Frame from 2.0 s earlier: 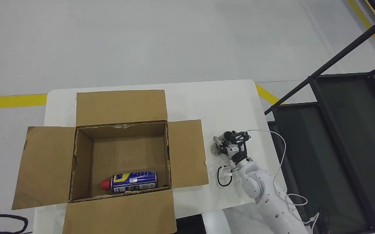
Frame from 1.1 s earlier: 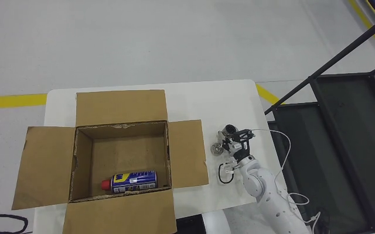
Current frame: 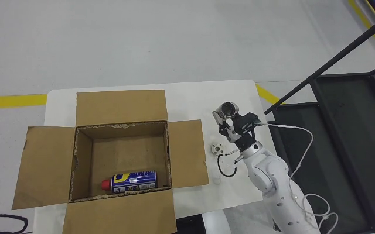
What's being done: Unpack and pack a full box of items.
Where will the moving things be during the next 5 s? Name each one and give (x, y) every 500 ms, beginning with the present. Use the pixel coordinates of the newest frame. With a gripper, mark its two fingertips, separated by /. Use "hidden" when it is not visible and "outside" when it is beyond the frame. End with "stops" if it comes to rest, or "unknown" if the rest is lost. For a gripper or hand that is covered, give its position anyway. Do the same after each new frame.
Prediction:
metal pipe sleeve: (227, 111) (204, 115) (184, 121) (157, 130) (131, 139) (111, 146) (108, 149) stops
robot's right gripper: (211, 112)/(223, 105) (191, 119)/(201, 110) (173, 125)/(182, 112) (150, 135)/(157, 121) (128, 154)/(133, 139) (105, 161)/(109, 146) (100, 165)/(105, 151) (99, 158)/(105, 145) (102, 158)/(108, 145) (102, 157)/(108, 145) (99, 154)/(106, 142)

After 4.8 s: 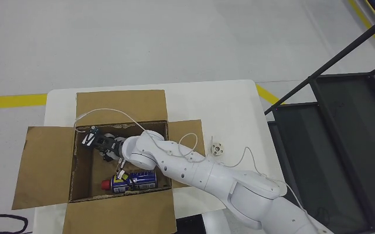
robot's right gripper: (98, 154)/(105, 142) (100, 157)/(109, 141) (102, 154)/(111, 136) (105, 152)/(115, 133) (124, 146)/(137, 121) (166, 142)/(187, 117) (194, 150)/(212, 134) (208, 158)/(227, 144) (205, 157)/(227, 144) (207, 155)/(229, 145) (206, 153)/(227, 144)

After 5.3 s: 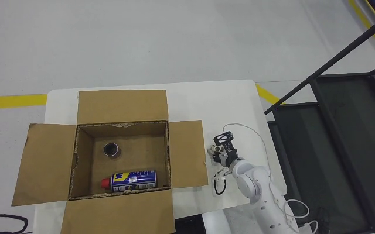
round metal flange: (217, 149) (217, 149) (217, 148) (217, 146) (221, 140) (222, 134) (216, 126) (210, 118) (197, 115) hidden (136, 128)
robot's right gripper: (205, 152)/(225, 143) (208, 149)/(218, 144) (207, 148)/(218, 143) (207, 147)/(217, 141) (211, 140)/(223, 135) (213, 134)/(225, 127) (209, 126)/(221, 117) (199, 121)/(211, 110) (179, 119)/(190, 106) (156, 124)/(165, 108) (131, 141)/(137, 124)

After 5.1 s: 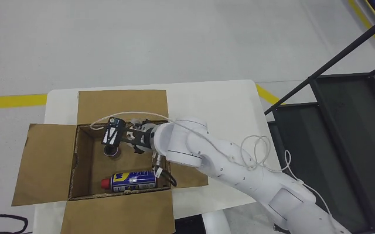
round metal flange: (136, 128) (127, 144) (130, 149) (130, 151) (131, 152) (131, 153) stops
robot's right gripper: (128, 144)/(133, 128) (120, 159)/(124, 143) (128, 161)/(131, 147) (125, 161)/(129, 148) (124, 161)/(129, 147) (122, 162)/(129, 146) (122, 159)/(128, 142) (129, 150)/(131, 143) (139, 152)/(148, 126) (144, 156)/(165, 117) (160, 149)/(185, 113)

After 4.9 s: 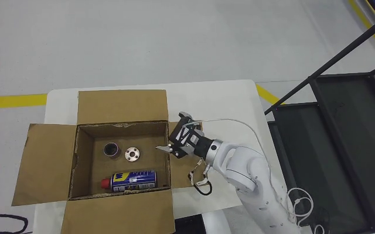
robot's right gripper: (156, 151)/(180, 114) (175, 142)/(203, 110) (184, 141)/(210, 115) (184, 141)/(210, 115) (184, 141)/(210, 115) (184, 141)/(210, 115) (197, 137)/(213, 122) (198, 145)/(203, 141) (189, 149)/(189, 146) (177, 154)/(176, 148) (153, 154)/(155, 150)

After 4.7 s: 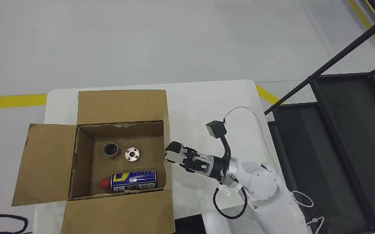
robot's left gripper: outside outside outside outside outside outside outside (23, 185)/outside (31, 173)/outside (75, 169)/(57, 171) (92, 170)/(83, 163)
robot's right gripper: (166, 155)/(166, 150) (149, 157)/(151, 153) (147, 160)/(148, 159) (146, 157)/(148, 156) (166, 147)/(169, 143) (178, 150)/(185, 137) stops

